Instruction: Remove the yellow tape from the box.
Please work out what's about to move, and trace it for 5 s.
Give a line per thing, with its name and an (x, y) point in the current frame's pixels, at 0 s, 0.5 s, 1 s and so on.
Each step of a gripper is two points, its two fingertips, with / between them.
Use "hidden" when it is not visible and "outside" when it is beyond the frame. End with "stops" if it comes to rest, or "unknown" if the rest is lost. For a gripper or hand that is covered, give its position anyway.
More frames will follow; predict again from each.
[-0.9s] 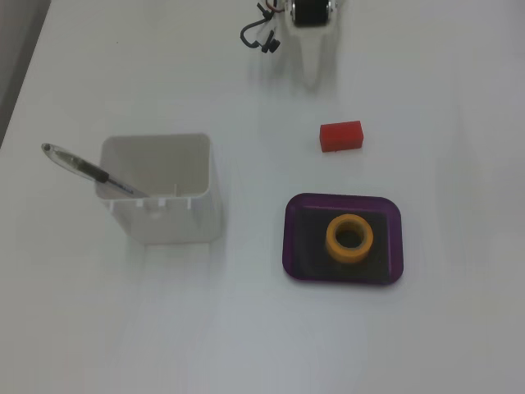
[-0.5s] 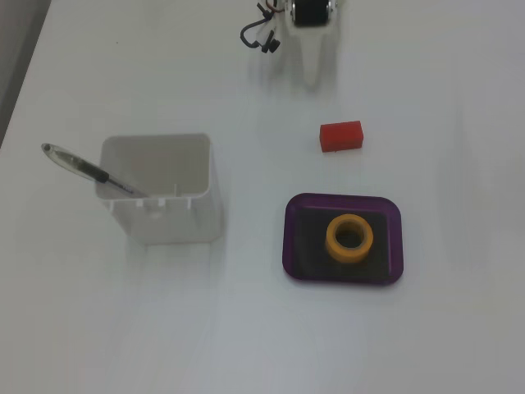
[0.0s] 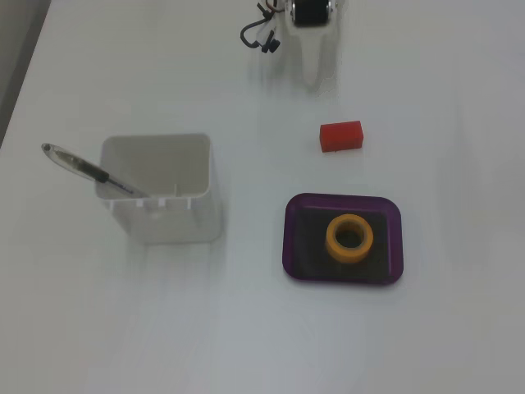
yellow tape roll: (349, 238) (349, 238) (349, 238) (349, 238) (349, 238) (349, 238) (349, 238) (349, 238) (352, 227) (355, 163) (342, 115)
gripper: (310, 77)/(310, 77) (310, 77)/(310, 77) (311, 77)/(311, 77) (313, 69)/(313, 70) (311, 64)/(313, 65) (331, 134)/(338, 145) (343, 201)/(350, 215) (339, 216)/(344, 229) (346, 224)/(346, 224) (354, 142)/(354, 142) (343, 101)/(343, 101)

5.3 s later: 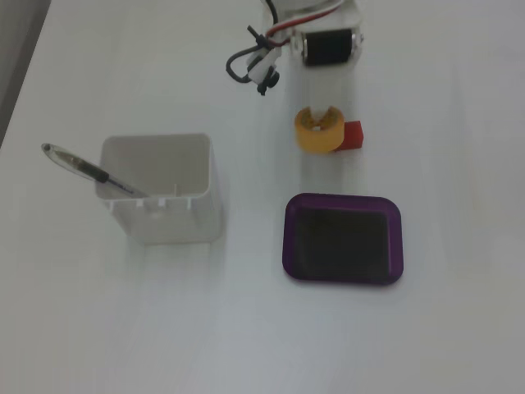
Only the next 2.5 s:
yellow tape roll: (320, 130) (282, 136) (277, 142) (273, 146) stops
gripper: (315, 122)/(315, 122) (282, 125)/(282, 125) (283, 135)/(283, 135) (272, 124)/(272, 135) (283, 78)/(281, 83) (310, 81)/(308, 84)

